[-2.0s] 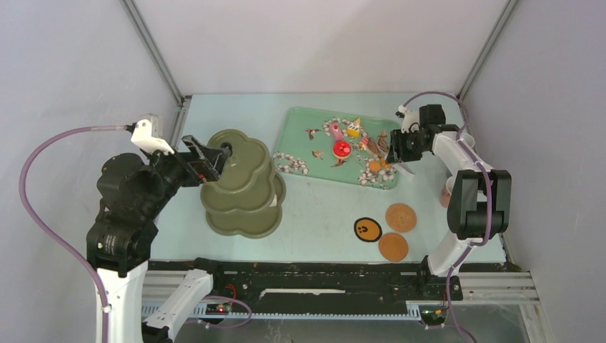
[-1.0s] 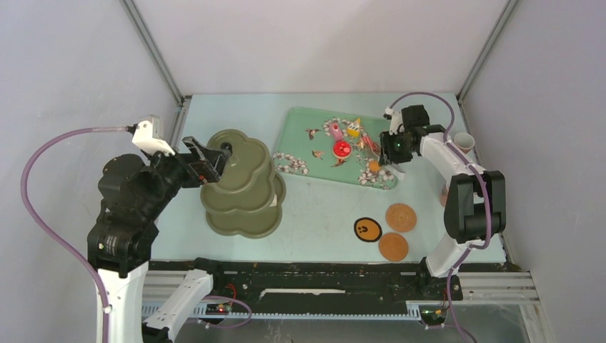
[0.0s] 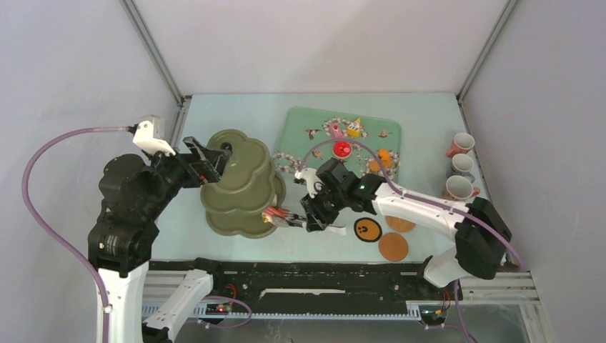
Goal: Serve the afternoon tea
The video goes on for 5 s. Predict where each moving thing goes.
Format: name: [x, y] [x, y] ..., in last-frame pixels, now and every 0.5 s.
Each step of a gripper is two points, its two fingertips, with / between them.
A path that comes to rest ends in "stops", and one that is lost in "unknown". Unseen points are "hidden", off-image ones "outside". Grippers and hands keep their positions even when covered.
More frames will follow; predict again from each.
white-handled serving tongs: [309, 223] [288, 219] [290, 221] [293, 220] [296, 216] [305, 212] [315, 206] [322, 201] [327, 193] [333, 195] [340, 192]
robot's left gripper: [202, 154]/[230, 149] [202, 154]/[230, 149] [202, 154]/[230, 149] [202, 154]/[230, 149] [202, 154]/[230, 150] [203, 157]/[230, 151] [201, 162]/[228, 153] [203, 163]/[229, 153] [205, 171]/[231, 163] [212, 156]/[234, 151] [194, 179]/[223, 167]
robot's right gripper: [308, 228]/[313, 222] [289, 222]/[294, 215] [292, 225]/[297, 217] [292, 227]/[299, 218] [295, 222]/[302, 212] [303, 227]/[308, 220] [311, 216]/[317, 211] [320, 206]/[326, 201] [324, 197]/[330, 192] [331, 200]/[337, 195] [334, 199]/[340, 194]

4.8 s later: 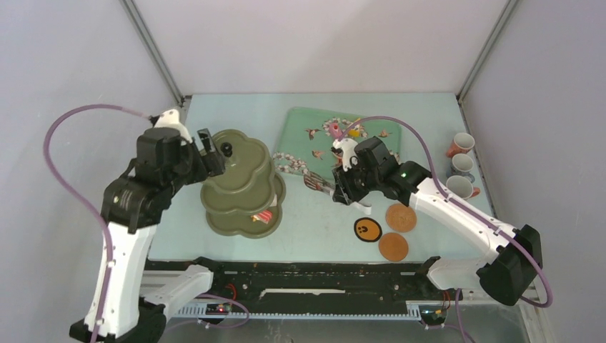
olive tiered cake stand: [242, 184] [242, 184] [252, 181] stops
white-handled serving tongs: [337, 192] [346, 192] [377, 170] [378, 157] [371, 136] [361, 133] [352, 136] [353, 125] [363, 128] [356, 131] [351, 132]
red striped cake slice: [263, 217] [263, 217] [273, 210] [278, 207] stops
robot's left gripper: [195, 165]/[224, 157] [215, 202]/[241, 190] [241, 184]/[266, 175] [254, 185]/[278, 176] [231, 184]/[257, 181] [203, 167]/[234, 166] [198, 167]/[231, 168] [197, 164]/[231, 165] [198, 166]/[230, 161] stops
robot's right gripper: [334, 198]/[340, 194] [342, 196]/[348, 192] [371, 168]/[379, 169] [371, 158]/[380, 160] [364, 136]/[374, 138] [352, 133]/[362, 131] [348, 141]/[358, 138] [349, 127]/[358, 124] [357, 131]/[365, 129] [351, 136]/[359, 134] [347, 134]/[357, 132]

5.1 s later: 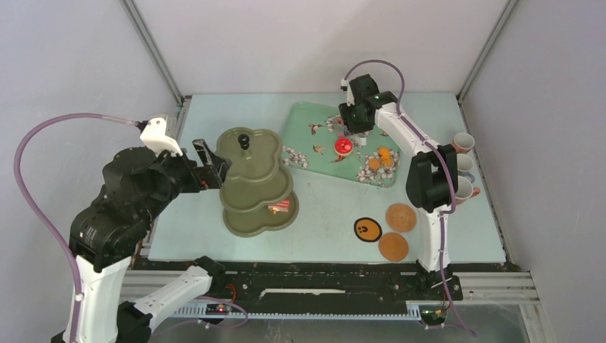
white-handled serving tongs: [351, 132] [351, 132] [352, 130] [352, 127] [355, 159] [330, 193] [301, 216] [287, 226] [284, 226] [287, 222] [323, 225]
pink cake piece: [341, 127] [341, 126] [340, 126] [335, 124] [326, 152] [298, 185] [270, 208] [259, 218] stops
robot's right gripper: [347, 134]/[357, 132] [347, 135]/[356, 133] [347, 133]/[355, 132] [346, 130]/[353, 131] [351, 152]/[356, 155] [321, 225]/[327, 225] [291, 227]/[297, 225] [285, 227]/[291, 223] [281, 229]/[288, 224] [282, 226]/[288, 222] [316, 240]/[321, 236]

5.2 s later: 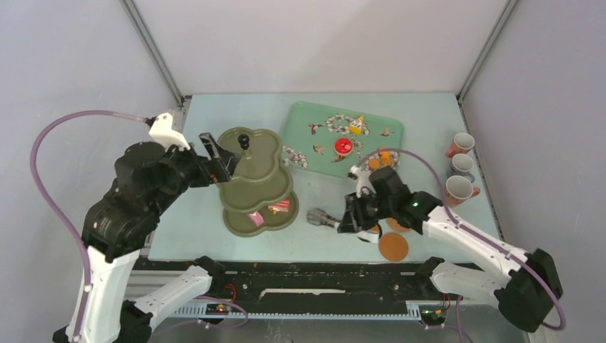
white-handled serving tongs: [341, 226] [355, 191] [369, 155] [373, 147] [375, 148] [376, 151] [373, 151] [366, 151] [364, 153] [366, 152] [361, 154]
robot's left gripper: [210, 157]/[240, 153] [207, 142]/[240, 142] [195, 141]/[230, 142] [197, 140]/[232, 142] [201, 139]/[236, 141] stops
robot's right gripper: [338, 230]/[345, 227] [373, 168]/[381, 170] [368, 148]/[376, 150] [365, 147]/[372, 151] [368, 147]/[374, 152] [374, 151]/[379, 157] [370, 151]/[374, 157] [354, 158]/[358, 164] [363, 153]/[366, 160] [362, 152]/[366, 159] [357, 153]/[360, 161]

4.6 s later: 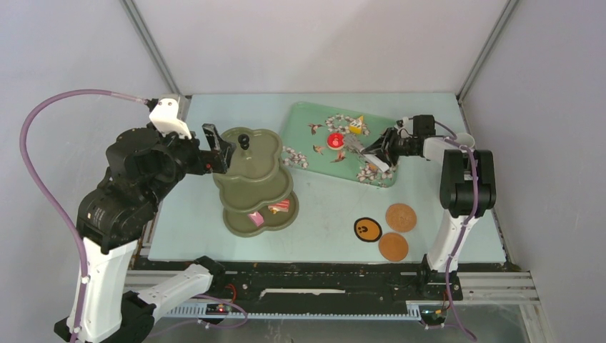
white-handled serving tongs: [365, 153] [359, 154] [358, 153] [362, 151] [350, 158] [319, 171] [304, 178] [303, 177] [302, 177] [315, 170] [337, 160]
round red tart: [335, 140] [335, 140] [336, 139] [337, 135] [319, 142] [286, 157] [281, 165] hidden hidden hidden hidden
robot's right gripper: [362, 153]/[365, 160] [354, 155]/[358, 162] [354, 153]/[357, 160] [357, 147]/[360, 154] [360, 155]/[364, 161] [315, 174]/[320, 178] [297, 178]/[302, 182] [290, 174]/[296, 177] [291, 175]/[298, 179] [300, 173]/[306, 177] [329, 164]/[334, 168]

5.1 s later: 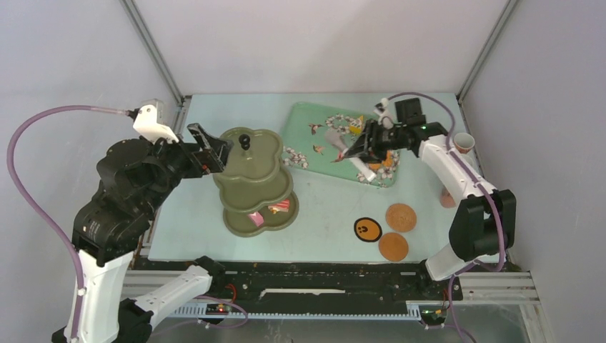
white-handled serving tongs: [350, 155] [356, 148] [362, 140] [367, 133] [360, 136] [357, 137] [357, 136] [362, 140] [366, 145] [354, 165] [333, 207]
yellow cake slice: [356, 125] [356, 125] [356, 125] [356, 125] [356, 125] [356, 125] [356, 125] [355, 130] [353, 136] [334, 153] [302, 192]
robot's left gripper: [202, 144]/[233, 139] [207, 142]/[240, 140] [201, 143]/[235, 144] [202, 143]/[236, 144] [201, 144]/[235, 146] [200, 146]/[234, 148] [200, 146]/[234, 148] [200, 146]/[234, 148] [200, 146]/[234, 148] [197, 151]/[230, 149] [202, 161]/[231, 155]
robot's right gripper: [345, 156]/[351, 160] [367, 151]/[375, 157] [366, 139]/[375, 144] [362, 132]/[372, 136] [356, 135]/[367, 138] [352, 136]/[363, 139] [353, 137]/[363, 140] [356, 139]/[365, 142] [363, 145]/[370, 148] [355, 160]/[362, 162] [330, 217]/[336, 215]

